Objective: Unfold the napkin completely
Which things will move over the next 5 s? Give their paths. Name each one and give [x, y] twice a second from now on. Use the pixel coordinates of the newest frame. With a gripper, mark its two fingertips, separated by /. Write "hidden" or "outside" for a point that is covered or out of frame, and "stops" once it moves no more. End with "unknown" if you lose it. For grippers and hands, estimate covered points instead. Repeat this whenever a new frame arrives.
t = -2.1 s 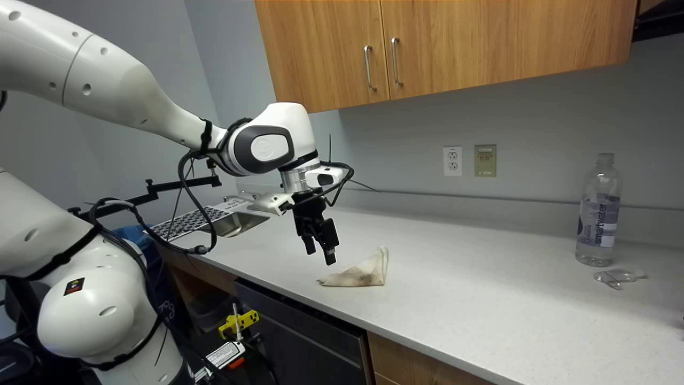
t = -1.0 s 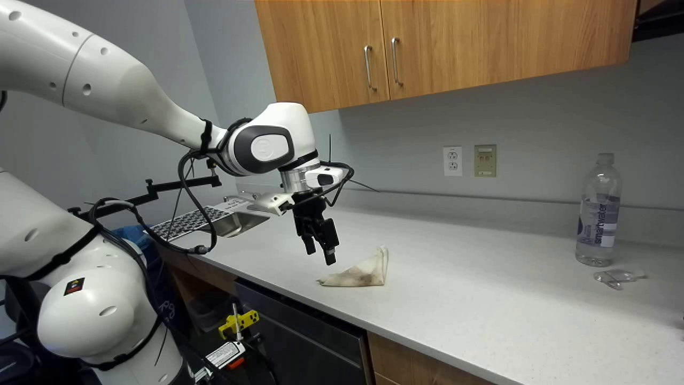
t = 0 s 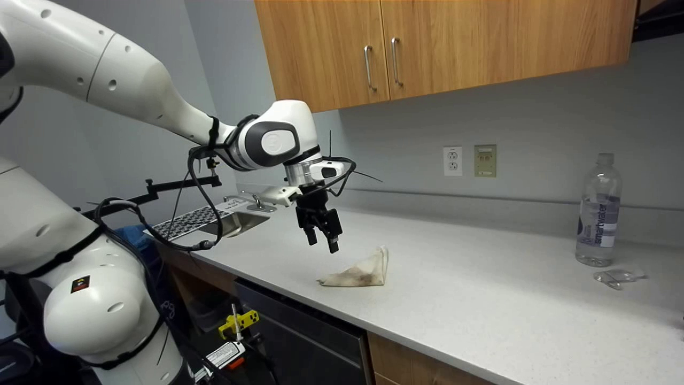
gripper: [335, 251]/[315, 244] [347, 237]/[326, 233] [358, 233]/[336, 233] [359, 232]/[337, 232] [365, 239]/[342, 240] [368, 239]/[348, 241] [380, 241]/[359, 241] [384, 245]/[362, 244] [383, 251]/[363, 248] [380, 255]/[367, 253] [375, 253]/[374, 253]

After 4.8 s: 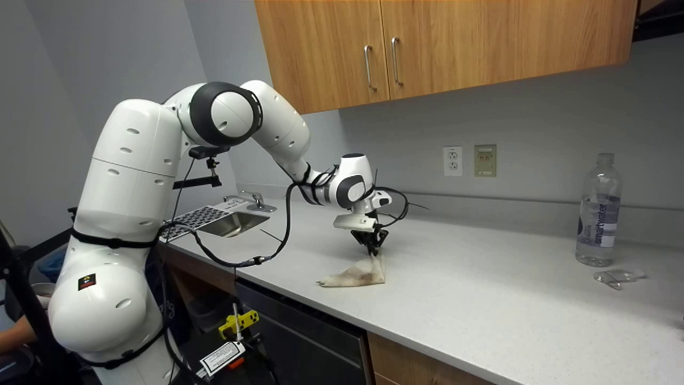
stained beige napkin: [362, 273] [362, 271] [362, 268] [362, 268] [362, 275] [361, 288] stops
gripper: [376, 255]/[371, 254] [375, 247]/[374, 247] [375, 235]/[375, 235] [362, 249]/[361, 249] [360, 271]/[359, 271] [360, 286]/[357, 286] [366, 280]/[350, 284] [364, 264]/[342, 268] [352, 271]/[330, 273] [347, 280]/[324, 282] [357, 289]/[333, 295]

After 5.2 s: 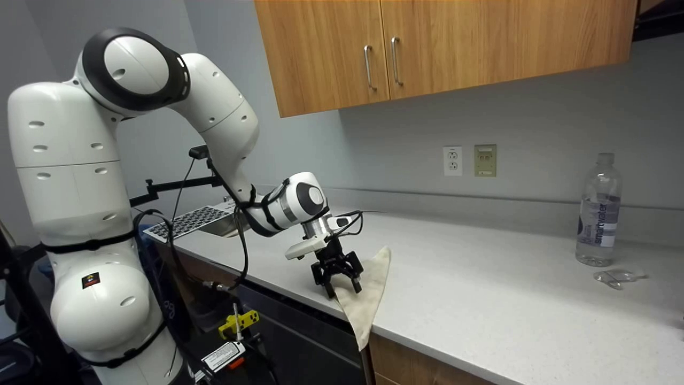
stained beige napkin: [361, 292] [361, 292] [361, 291] [362, 291] [363, 290] [366, 290] [370, 292] [379, 292] [384, 291] stops
gripper: [358, 291]/[334, 296] [366, 279]/[343, 288] [371, 274]/[353, 282] [366, 279]/[361, 281] [379, 277]/[378, 277] [396, 282]/[396, 282] [404, 290]/[404, 291] [415, 285]/[413, 287] [415, 265]/[413, 273] [396, 248]/[388, 250] [372, 256]/[366, 254]

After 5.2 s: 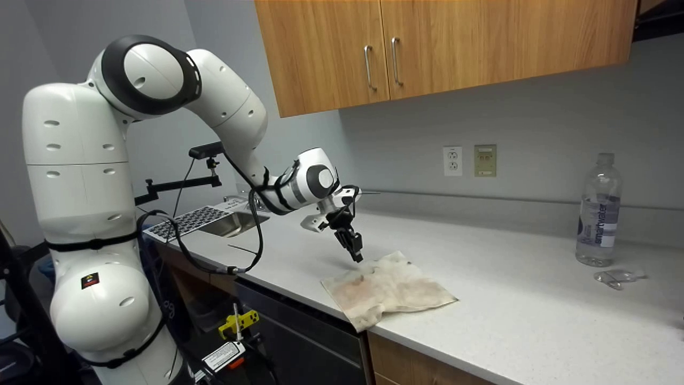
stained beige napkin: [385, 290] [385, 290] [385, 290] [385, 290] [385, 290] [384, 290] [381, 289] [378, 285] [379, 281] [382, 277] [382, 273]
gripper: [361, 260]/[358, 259] [343, 266]/[343, 265] [338, 273]/[338, 273] [333, 276]/[332, 276] [332, 279]/[332, 279] [333, 281]/[332, 281] [334, 272]/[334, 271] [344, 261]/[343, 261] [359, 253]/[359, 253] [371, 248]/[370, 248] [364, 242]/[363, 242]

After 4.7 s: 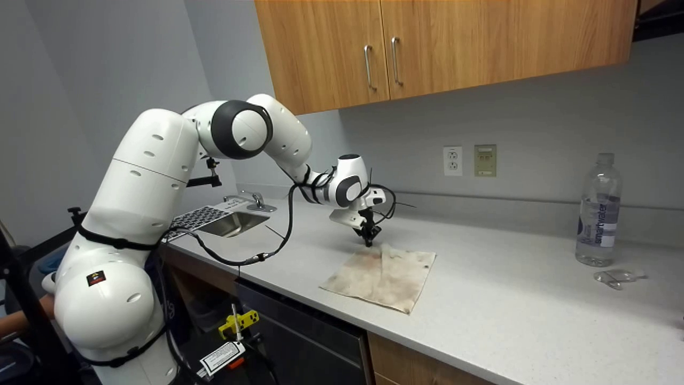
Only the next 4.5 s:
gripper: [370, 246]/[370, 246] [361, 241]/[361, 241] [360, 237]/[360, 237] [350, 232]/[350, 232] [341, 232]/[341, 232] [339, 216]/[338, 216] [343, 200]/[332, 201] [344, 193]/[327, 196] [342, 201]/[325, 203] [342, 201]/[325, 203]

